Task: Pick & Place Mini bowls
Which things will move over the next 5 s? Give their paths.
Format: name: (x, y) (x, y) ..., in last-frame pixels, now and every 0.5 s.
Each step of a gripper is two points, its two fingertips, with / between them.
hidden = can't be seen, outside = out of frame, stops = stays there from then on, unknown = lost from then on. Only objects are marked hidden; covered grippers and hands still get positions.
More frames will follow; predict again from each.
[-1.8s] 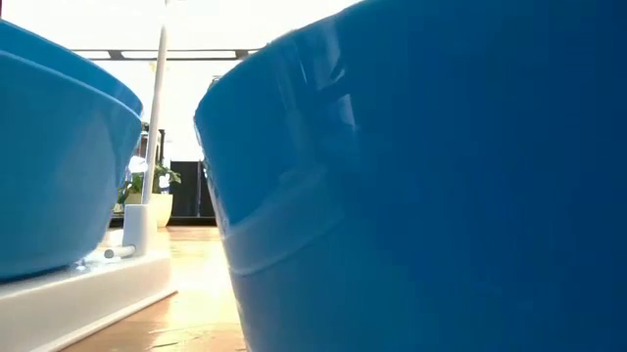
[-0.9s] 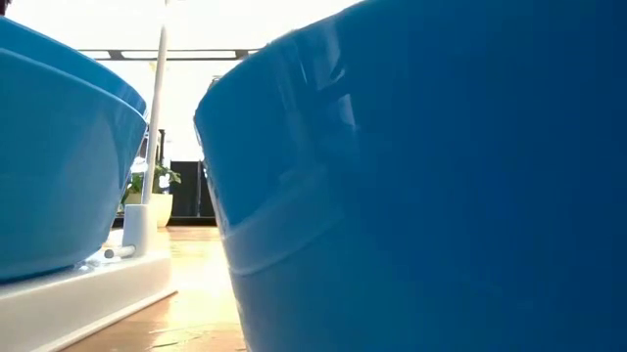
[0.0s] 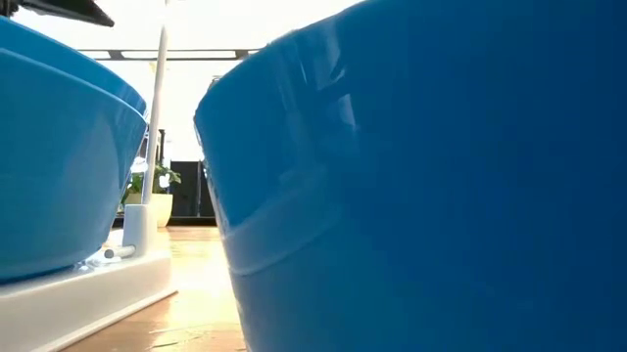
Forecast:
left gripper: (114, 24)/(110, 22) (128, 7)/(124, 5) stops

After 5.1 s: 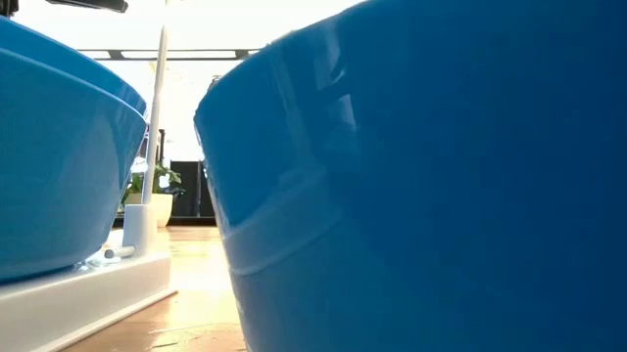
right gripper: outside outside outside outside outside outside outside (367, 122)/(397, 122) (343, 147)/(372, 147) (349, 134)/(378, 134) (354, 120)/(384, 120)

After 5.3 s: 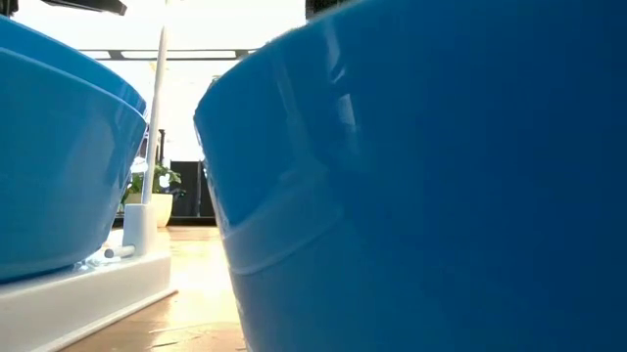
left gripper: (125, 12)/(122, 10) (182, 60)/(169, 59) (238, 108)/(216, 108) (294, 156)/(263, 156) (305, 173)/(272, 173) (312, 189)/(278, 189) (310, 193)/(276, 193) (306, 205)/(276, 205) (301, 214)/(281, 214) (296, 222)/(286, 222) (291, 214)/(286, 214)

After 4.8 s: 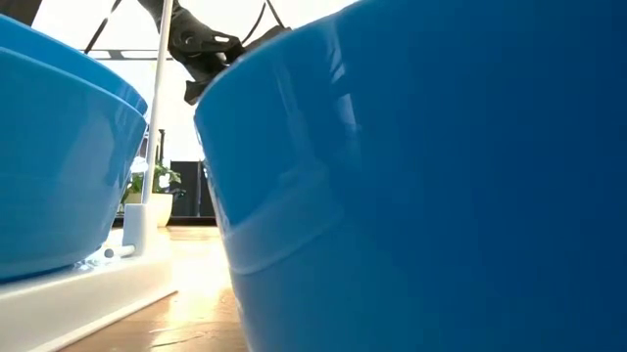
purple mini bowl: hidden hidden hidden (211, 78) (153, 73) (120, 59) (71, 32) (15, 0) (2, 0) hidden hidden
left gripper: (294, 225)/(288, 225) (285, 194)/(280, 194) (259, 144)/(253, 144) (196, 84)/(191, 84) (148, 72)/(142, 72) (117, 56)/(111, 56) (73, 28)/(67, 28) (29, 0)/(24, 0) (5, 4)/(4, 4) (0, 28)/(0, 28) (0, 68)/(0, 68)

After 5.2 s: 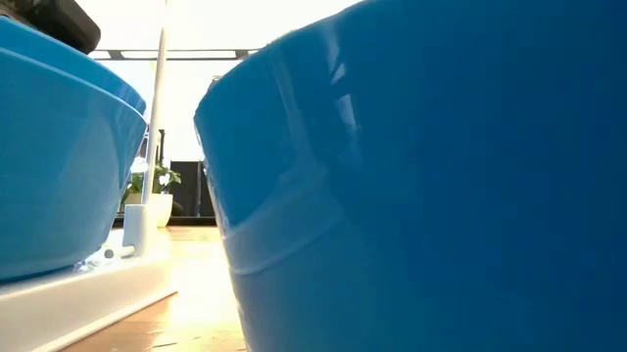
left gripper: (0, 88)/(0, 88) (0, 110)/(0, 110) (0, 127)/(0, 127) (0, 127)/(0, 127) (0, 112)/(0, 112) (8, 84)/(0, 82) (71, 58)/(55, 37) (148, 63)/(135, 16) (150, 73)/(133, 24) (155, 52)/(136, 6) (159, 40)/(142, 10)

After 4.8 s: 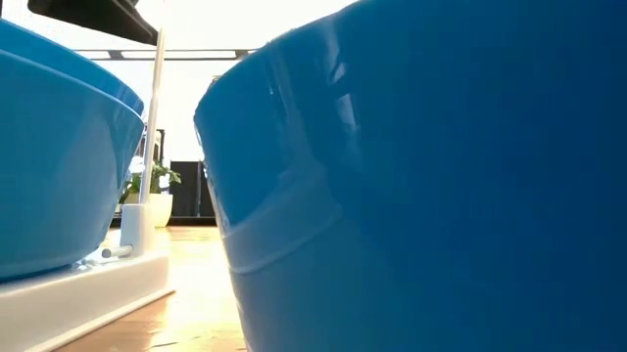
blue mini bowl: (441, 186) (460, 192) (512, 168) (505, 99) (411, 125) (369, 155) (345, 179) (320, 203) (314, 219) stops
left gripper: (159, 41)/(137, 0) (159, 38)/(150, 26) (159, 35)/(154, 30) (160, 33)/(155, 29) (160, 35)/(155, 30) (160, 36)/(155, 31) (160, 38)/(155, 33) (160, 39)/(155, 34) (160, 39)/(155, 34) (176, 39)/(173, 34) (211, 62)/(208, 57)
right gripper: outside (460, 176)/(472, 176) (457, 153)/(468, 153) (444, 92)/(454, 92) (386, 111)/(394, 111) (356, 138)/(363, 137) (335, 161)/(342, 160) (314, 184)/(321, 182) (299, 190)/(305, 181) (309, 109)/(341, 103) (337, 46)/(370, 54)

